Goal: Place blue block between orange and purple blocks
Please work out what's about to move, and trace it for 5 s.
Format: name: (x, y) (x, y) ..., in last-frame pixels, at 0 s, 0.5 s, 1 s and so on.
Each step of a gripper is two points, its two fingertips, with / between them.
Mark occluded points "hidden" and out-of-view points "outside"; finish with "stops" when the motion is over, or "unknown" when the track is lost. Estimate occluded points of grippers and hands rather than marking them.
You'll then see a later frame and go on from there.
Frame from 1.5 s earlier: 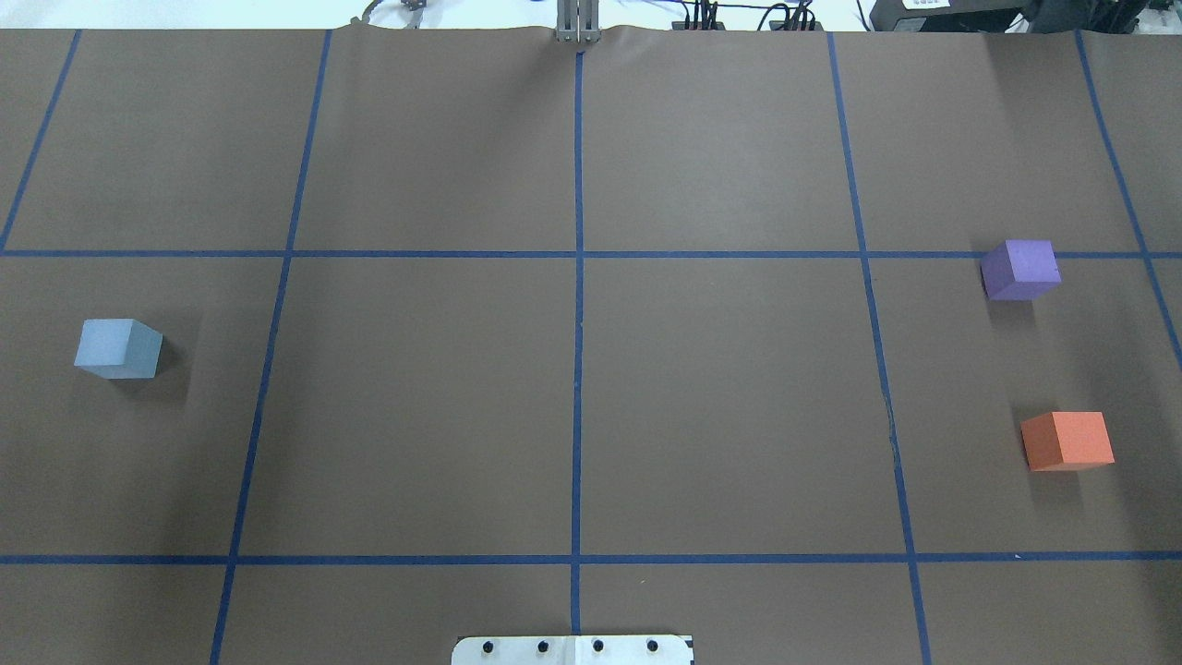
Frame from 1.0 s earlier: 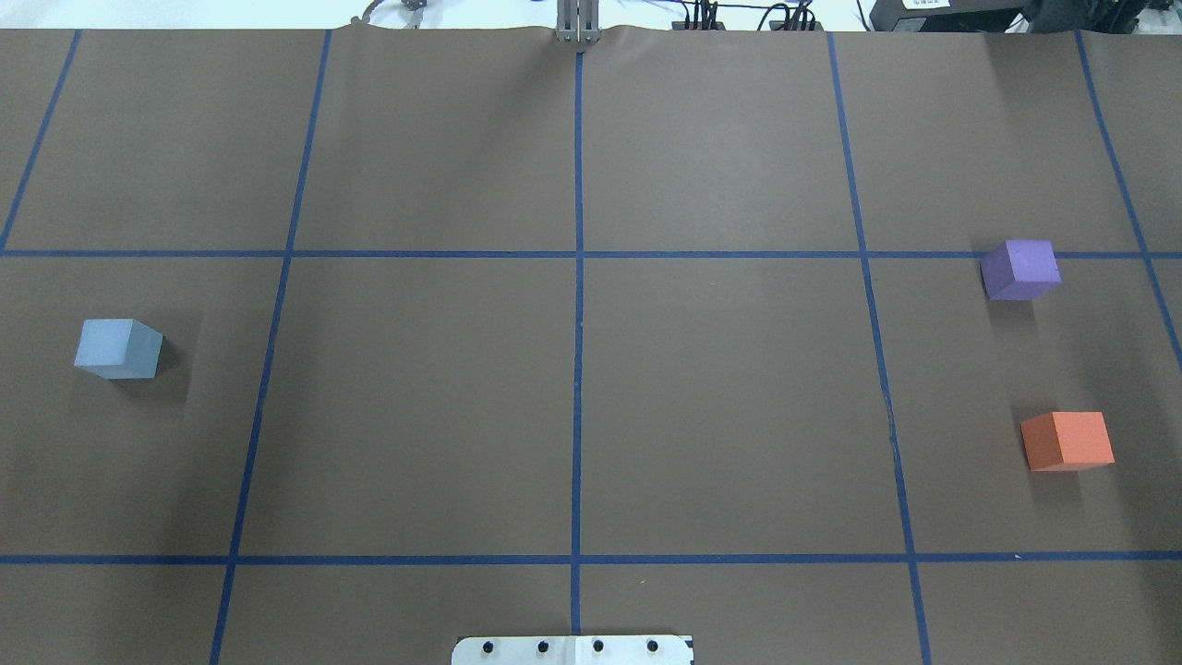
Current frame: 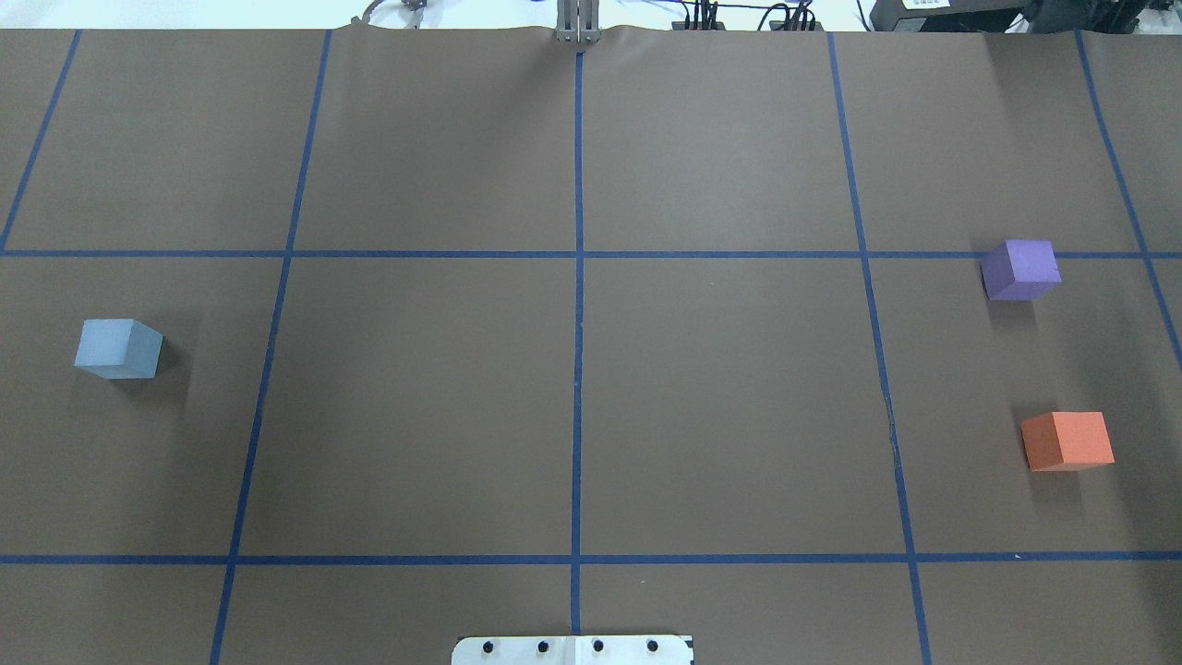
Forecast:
light blue block: (118, 349) (118, 349) (118, 349) (118, 349) (118, 349) (118, 343) (177, 306) (374, 267) (549, 289) (568, 321) (574, 329)
robot's left gripper: outside (20, 285)/(90, 282) (67, 319)/(138, 320) (71, 334)/(142, 337) (94, 358)/(158, 362) (103, 360)/(148, 362) (145, 322)/(193, 325) (352, 289)/(400, 288) (530, 307)/(575, 311) (547, 337)/(588, 341) (549, 334)/(609, 340)

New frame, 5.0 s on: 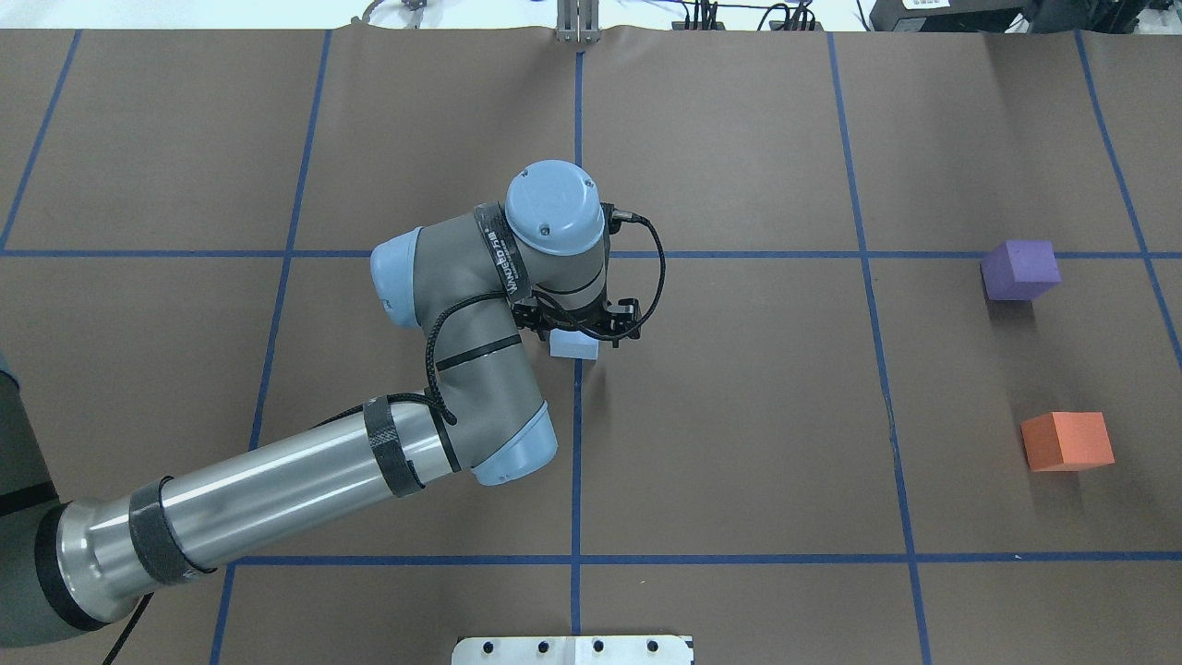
light blue block: (574, 329) (574, 329) (574, 329) (574, 329) (574, 329) (574, 329) (574, 329) (574, 329) (627, 301) (813, 267) (911, 277)
robot's left gripper: (550, 334)/(609, 341) (518, 258)/(590, 257) (357, 198)/(429, 196) (158, 171)/(231, 180) (18, 145)/(92, 167) (3, 146)/(77, 169) (3, 148)/(77, 172) (5, 149)/(78, 173) (9, 147)/(82, 172) outside/(43, 184) outside
robot's right gripper: outside (1066, 119)/(1150, 142) (773, 183)/(865, 198) (592, 242)/(678, 245) (544, 285)/(619, 282) (543, 318)/(612, 313) (544, 331)/(611, 326) (553, 331)/(599, 331) (598, 302)/(646, 303) (775, 272)/(825, 266) (968, 264)/(1016, 257)

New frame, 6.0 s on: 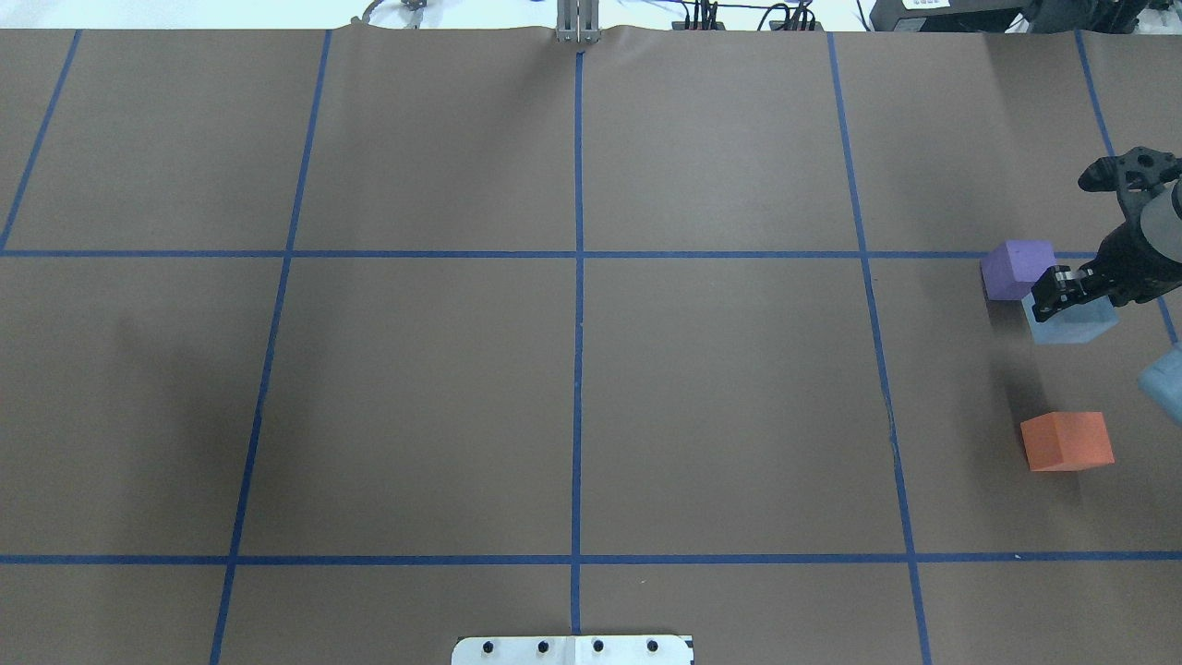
light blue block: (1069, 312) (1053, 323) (1037, 334) (1028, 344) (1038, 354) (1047, 360) stops
robot's right gripper: (1039, 313)/(1086, 309) (1024, 332)/(1070, 328) (1012, 338)/(1055, 333) (998, 345)/(1038, 342) (1013, 355)/(1054, 353) (1019, 358)/(1065, 355) (1016, 338)/(1082, 333) (1091, 286)/(1171, 285) outside outside outside

